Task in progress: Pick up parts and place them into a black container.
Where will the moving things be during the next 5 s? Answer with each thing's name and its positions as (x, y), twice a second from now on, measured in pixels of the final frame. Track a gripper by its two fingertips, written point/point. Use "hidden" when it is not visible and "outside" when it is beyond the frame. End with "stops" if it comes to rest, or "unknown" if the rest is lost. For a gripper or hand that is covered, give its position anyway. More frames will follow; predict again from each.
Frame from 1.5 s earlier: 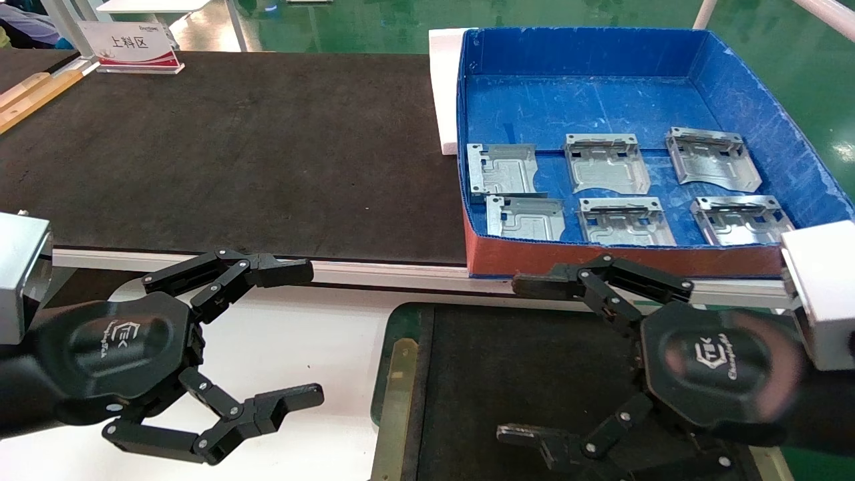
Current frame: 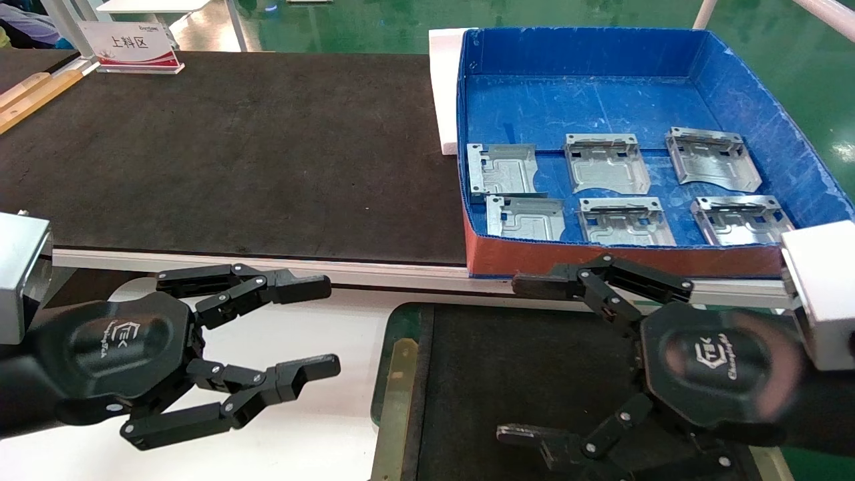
robot's left gripper: (307, 354)/(301, 286) (313, 331)/(310, 304) (314, 321)/(313, 314) (314, 322)/(313, 313) (312, 336)/(309, 300) (304, 360)/(298, 283) (296, 373)/(290, 274) stops
robot's right gripper: (522, 423)/(528, 308) (522, 423)/(528, 308) (522, 423)/(528, 308) (530, 386)/(539, 282) (565, 243)/(587, 182) (590, 155)/(623, 117) (623, 112)/(663, 90) (658, 113)/(700, 105) (666, 128)/(708, 128) (660, 146)/(701, 147) (656, 155)/(698, 154)

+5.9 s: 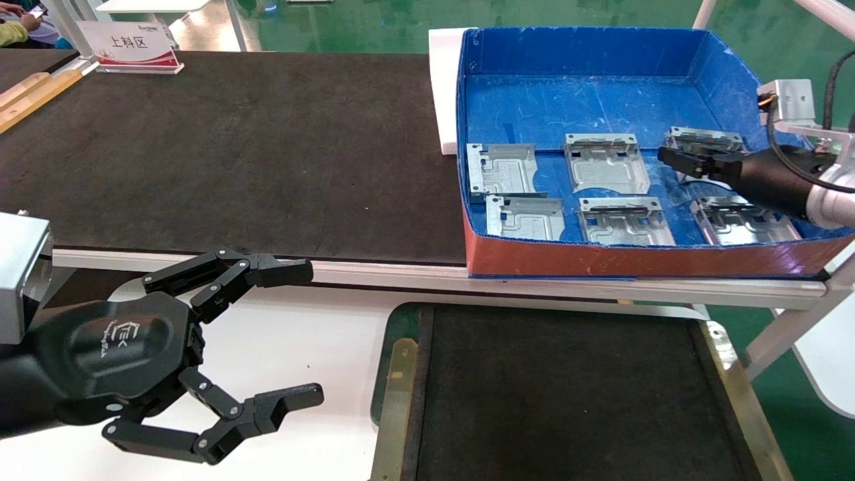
silver metal bracket: (709, 156) (693, 145) (676, 134) (660, 123) (599, 135) (539, 147) (509, 211) (500, 309) (492, 408) (490, 391) (489, 380)
robot's right gripper: (657, 156)/(682, 155) (664, 161)/(672, 161) (664, 158)/(667, 158) (653, 120)/(655, 120) (619, 105)/(621, 104) (568, 126)/(569, 124) (531, 251)/(531, 248) (508, 399)/(508, 395) (503, 436)/(503, 432) (501, 431)/(501, 428) (482, 408)/(482, 405)

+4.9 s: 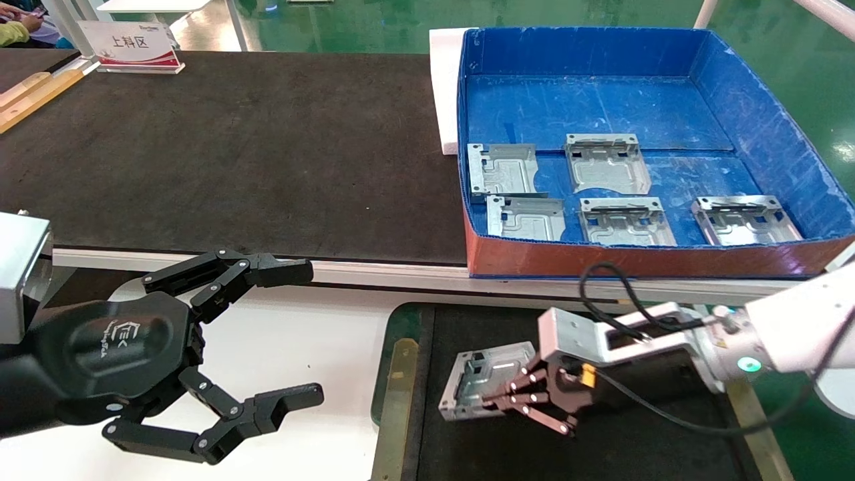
silver metal bracket: (490, 381) (484, 375) (476, 373) (469, 374) (466, 378) (465, 374) (480, 365) (471, 363) (462, 361) (463, 367) (464, 371)
robot's right gripper: (486, 410)/(486, 407) (477, 406)/(477, 403) (477, 405)/(477, 402) (477, 413)/(477, 411) (485, 405)/(485, 402) (486, 402)/(485, 399) (490, 398)/(490, 395) (483, 395)/(483, 392) (472, 398)/(472, 395) (478, 401)/(478, 398) (477, 399)/(474, 382)

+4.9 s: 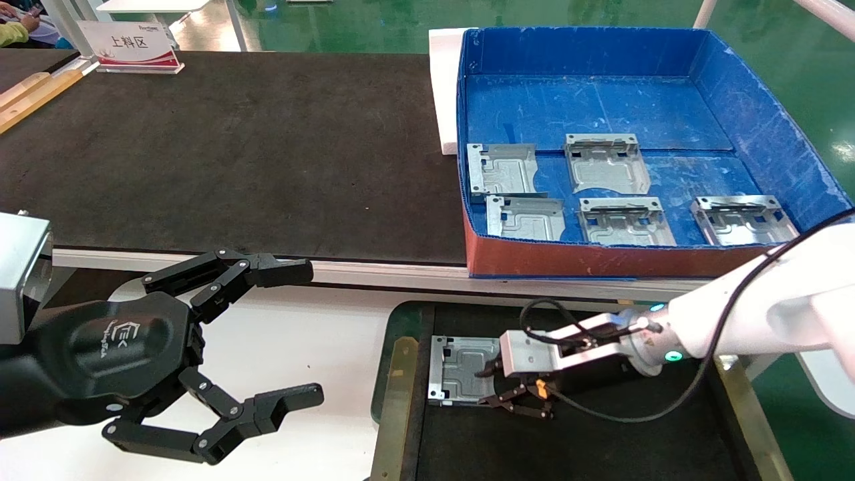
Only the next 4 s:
robot's right gripper: (479, 397)/(478, 385) (464, 407)/(456, 365) (467, 417)/(454, 344) (464, 419)/(455, 335) (465, 413)/(464, 322) (480, 409)/(484, 311) (506, 415)/(513, 306) (526, 426)/(531, 309) (524, 424)/(530, 308)

